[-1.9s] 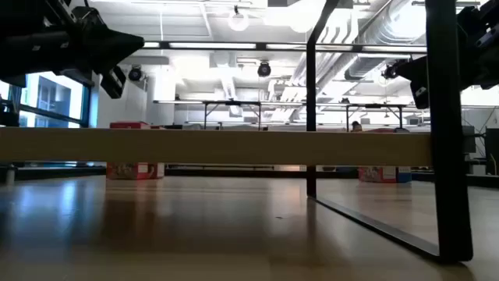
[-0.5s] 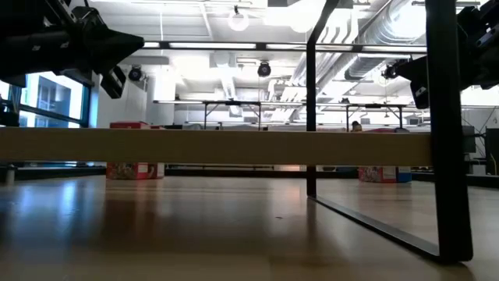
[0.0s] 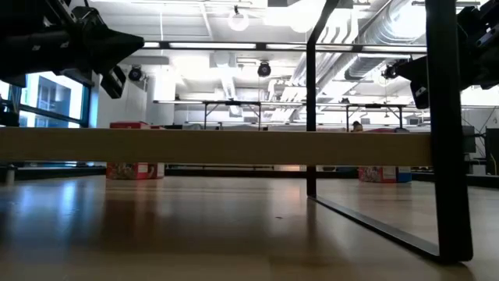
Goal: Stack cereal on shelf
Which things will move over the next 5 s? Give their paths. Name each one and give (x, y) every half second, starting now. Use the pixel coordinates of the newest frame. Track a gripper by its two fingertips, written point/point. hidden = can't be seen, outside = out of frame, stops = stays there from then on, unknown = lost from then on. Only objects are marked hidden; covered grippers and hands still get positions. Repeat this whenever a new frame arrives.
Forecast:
red Froot Loops cereal box: (128, 151) (128, 151) (128, 151) (128, 151) (128, 151) (127, 151) (124, 150) (123, 149) (128, 130) (134, 124) (131, 113)
left gripper: (144, 43)/(143, 40) (156, 59)/(160, 53) (162, 76)/(170, 68) (150, 100)/(154, 98) (129, 121)/(139, 121) (129, 127)/(139, 124) (123, 134)/(132, 131) (124, 134)/(131, 130) (128, 115)/(133, 112) (134, 107)/(139, 104) (128, 91)/(137, 88)

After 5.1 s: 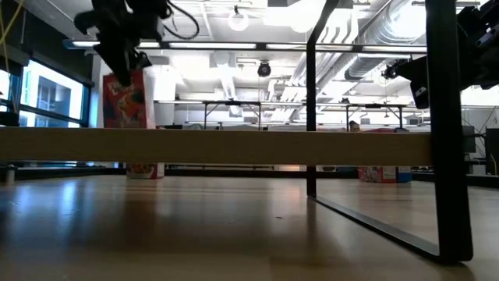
red Froot Loops cereal box: (129, 111) (104, 57) (45, 21) (13, 43) (12, 66) (4, 68) (1, 65) stops
left gripper: (126, 87)/(136, 84) (97, 30)/(109, 34) outside outside (12, 23)/(33, 17) outside outside outside outside outside outside

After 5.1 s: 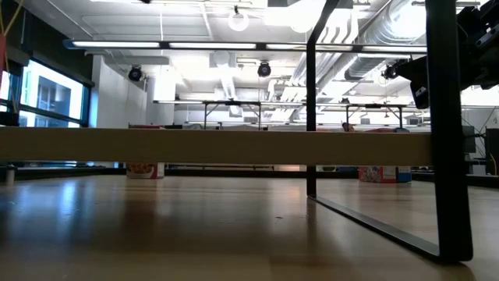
right gripper: (395, 71)/(396, 68) (395, 71)/(396, 68) (395, 71)/(396, 68) (393, 64)/(394, 61) (387, 36)/(388, 34) (388, 43)/(387, 39) (379, 80)/(365, 73) (380, 114)/(361, 115) (381, 130)/(362, 132) (380, 135)/(363, 138) (371, 134)/(353, 135)

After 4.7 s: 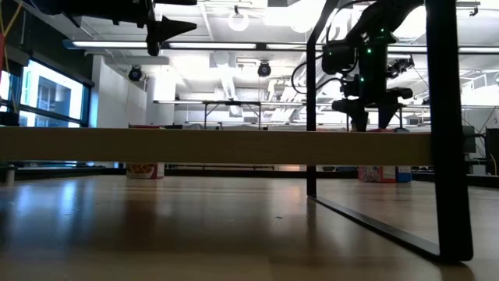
red Froot Loops cereal box: (377, 155) (363, 155) (361, 155) (360, 155) (360, 155) (334, 129) (273, 69) (228, 34) (232, 52) (240, 62) (235, 66)
left gripper: (197, 27)/(197, 2) (197, 27)/(197, 2) (197, 27)/(197, 2) (197, 27)/(197, 2) (197, 27)/(197, 2) (198, 22)/(197, 1) (197, 9)/(196, 0) (197, 0)/(196, 0) stops
right gripper: (380, 136)/(363, 138) (364, 133)/(347, 133) (363, 133)/(346, 133) (363, 137)/(346, 138) (365, 143)/(349, 144) (345, 115)/(330, 113) (280, 50)/(272, 46) (228, 9)/(224, 6) (232, 30)/(227, 24) (241, 51)/(235, 43) (236, 48)/(231, 41)

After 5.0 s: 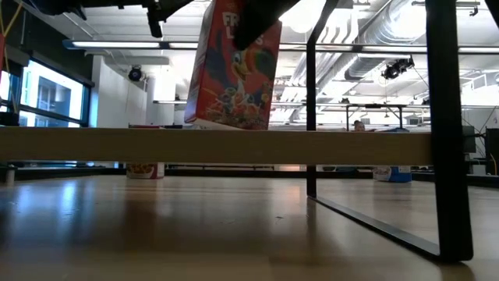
red Froot Loops cereal box: (235, 66) (232, 76) (231, 81) (229, 84) stops
right gripper: (236, 48)/(231, 41) (233, 64)/(226, 55) (235, 65)/(223, 55) (242, 67)/(226, 54) (257, 69)/(238, 53) (271, 72)/(250, 52) (263, 51)/(238, 27) (266, 27)/(241, 1) (299, 18)/(275, 0) (306, 13)/(280, 5) (292, 23)/(268, 16)

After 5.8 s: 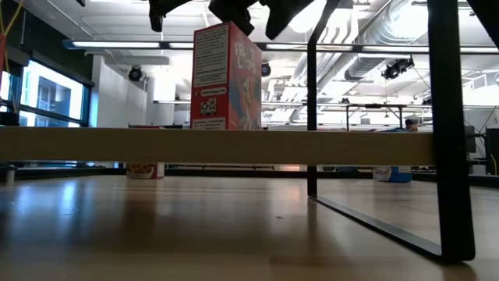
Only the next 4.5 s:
red Froot Loops cereal box: (226, 86) (225, 85) (225, 84) (224, 84) (223, 84) (228, 82) (244, 77) (259, 89) (265, 90) (267, 90)
right gripper: (270, 40)/(249, 35) (262, 47)/(244, 41) (255, 55)/(238, 46) (248, 62)/(232, 52) (244, 61)/(232, 52) (248, 57)/(247, 52) (266, 49)/(271, 50) (278, 58)/(281, 58) (281, 57)/(285, 57) (284, 56)/(288, 56)

